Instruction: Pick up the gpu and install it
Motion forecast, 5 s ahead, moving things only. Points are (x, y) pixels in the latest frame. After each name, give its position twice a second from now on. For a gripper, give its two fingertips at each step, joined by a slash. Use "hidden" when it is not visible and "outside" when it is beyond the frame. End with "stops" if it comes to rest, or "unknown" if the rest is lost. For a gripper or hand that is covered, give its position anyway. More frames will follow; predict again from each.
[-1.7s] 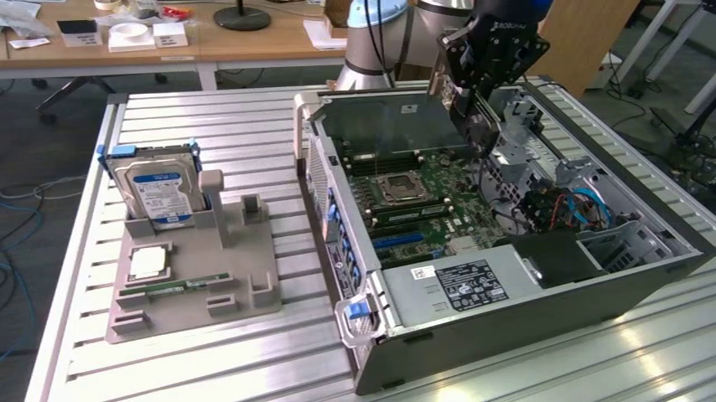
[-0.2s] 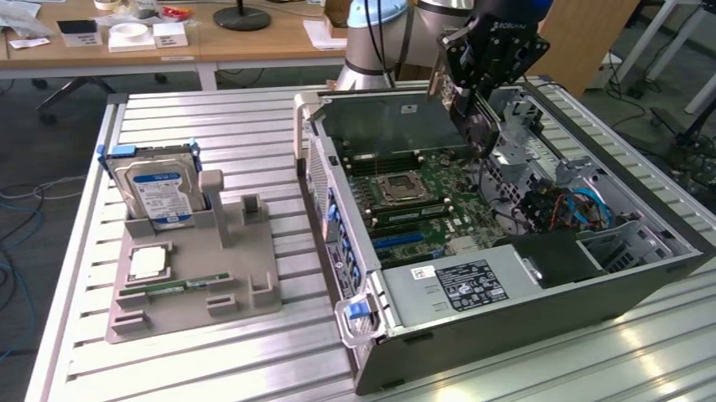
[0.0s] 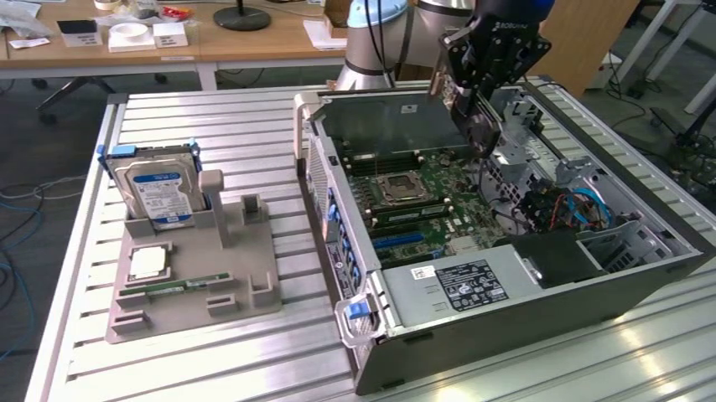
graphics card: (465, 107) (469, 106) (472, 106) (477, 105) (479, 105) (482, 105) (485, 104) stops
black two-finger gripper: (465, 114)/(474, 109) (469, 113)/(478, 109) (472, 113)/(481, 108) (477, 113)/(486, 108) (479, 112)/(488, 108) (482, 112)/(491, 107) (485, 112)/(494, 107) stops

